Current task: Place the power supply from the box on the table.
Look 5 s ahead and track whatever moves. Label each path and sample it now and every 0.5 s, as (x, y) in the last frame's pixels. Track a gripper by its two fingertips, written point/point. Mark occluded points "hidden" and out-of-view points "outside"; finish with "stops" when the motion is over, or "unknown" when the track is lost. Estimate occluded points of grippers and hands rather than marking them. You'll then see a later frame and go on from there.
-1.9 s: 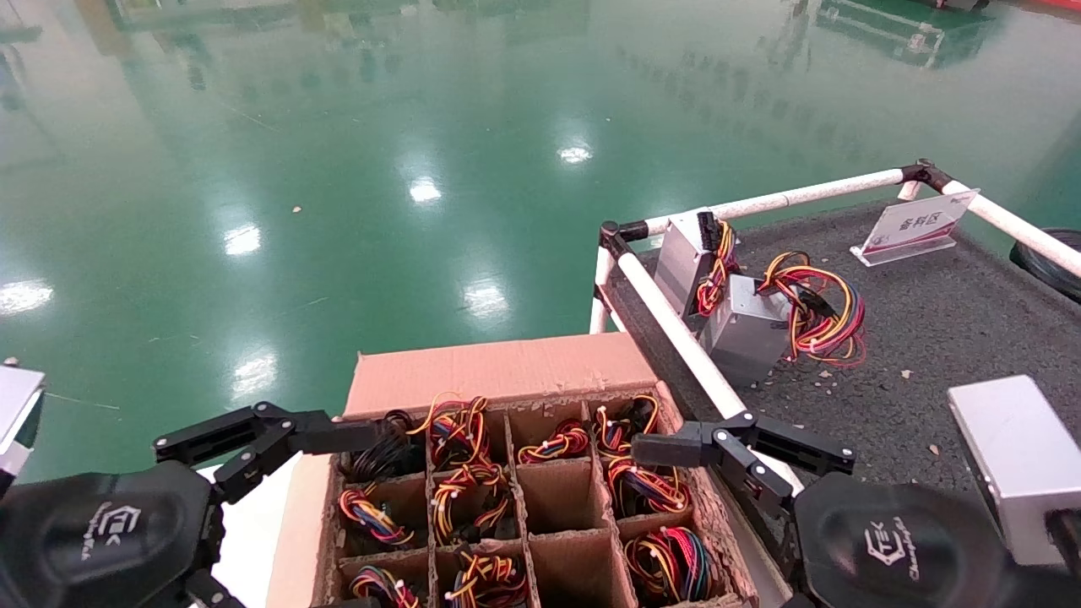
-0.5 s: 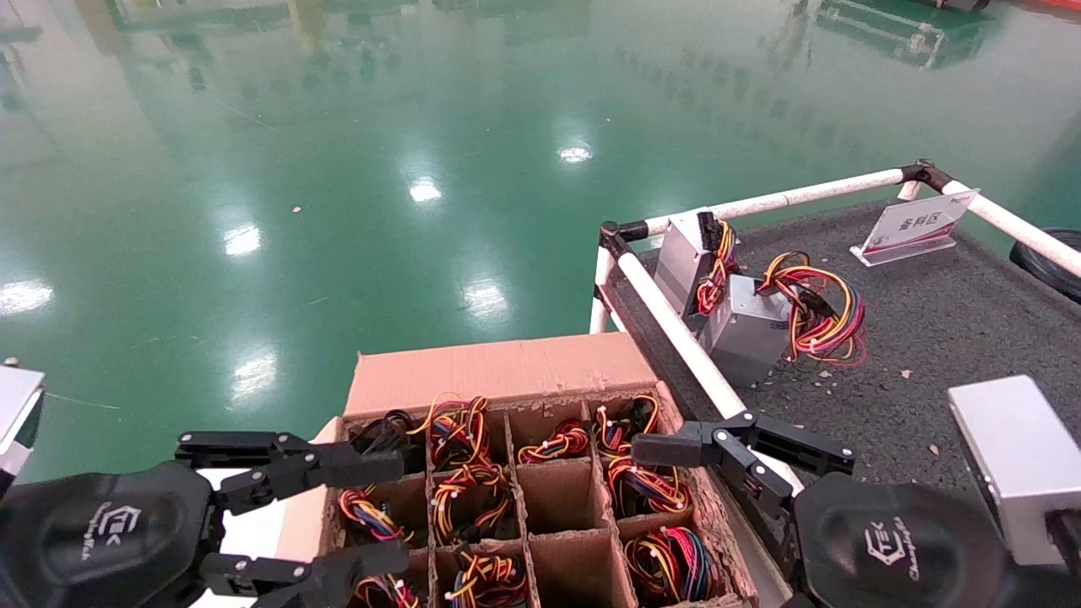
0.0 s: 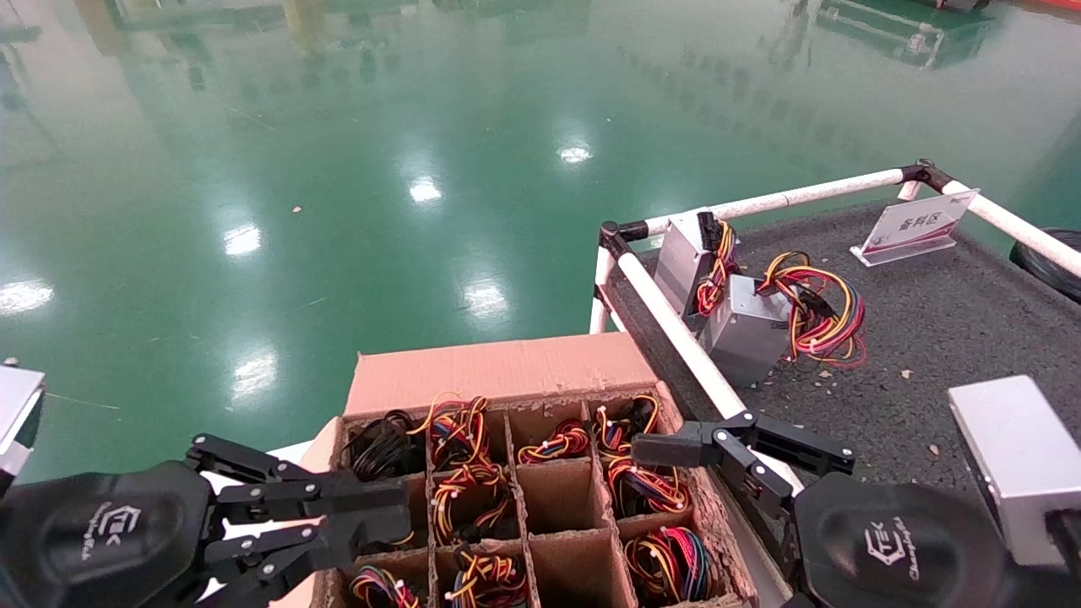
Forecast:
grey power supply with coloured cables: (644, 502) (644, 502) (644, 502) (644, 502) (644, 502) (644, 502) (644, 502) (644, 502) (641, 494) (651, 445) (703, 314)
robot's left gripper: (319, 528)/(320, 497) (321, 516)/(321, 508) (320, 521)/(321, 503) (313, 548)/(316, 481) (293, 587)/(302, 457) (281, 604)/(294, 449) stops
robot's right gripper: outside/(634, 493) outside/(634, 493) outside/(642, 503) outside/(684, 531) (651, 578)/(681, 504) (626, 544)/(658, 479) (626, 531)/(651, 482) (629, 510)/(641, 488) (630, 486)/(635, 479) (658, 393)/(661, 389) (766, 218)/(770, 215)

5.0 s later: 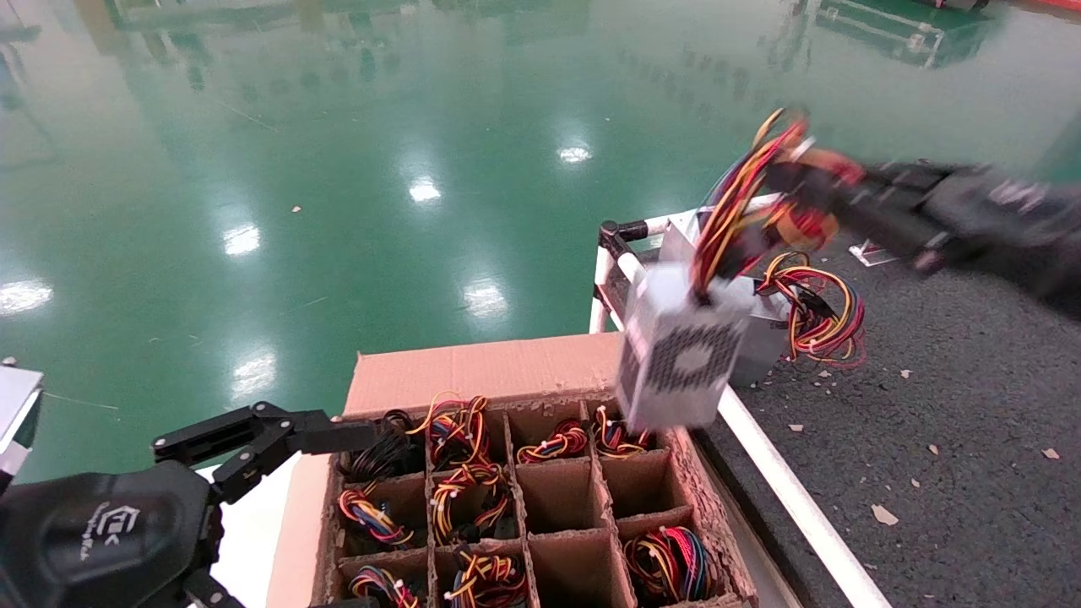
grey power supply with coloured cables: (703, 314) (844, 285) (850, 334) (816, 339) (799, 352) (800, 361) (804, 362) (809, 363) stops
robot's right gripper: (766, 218)/(770, 215) (904, 172)/(908, 169) (904, 237)/(907, 234) (847, 255)/(850, 253) (811, 284)/(814, 282) (805, 314)/(808, 311) (803, 322)/(809, 317) (801, 327)/(819, 311) (832, 323)/(868, 290) (851, 294)/(897, 254) (814, 299)/(854, 254)

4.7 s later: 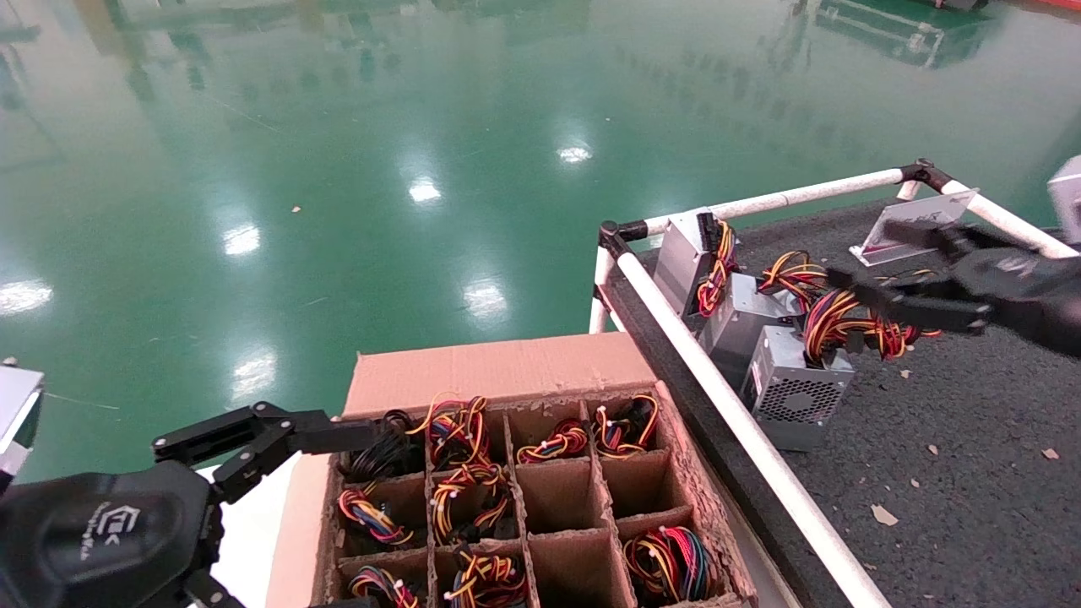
robot's right gripper: (837, 290)/(881, 249) (799, 308)/(838, 260) (753, 351)/(785, 288) (699, 436)/(720, 348) (643, 600)/(651, 457) outside/(626, 514) outside/(632, 500) outside/(633, 497) stops

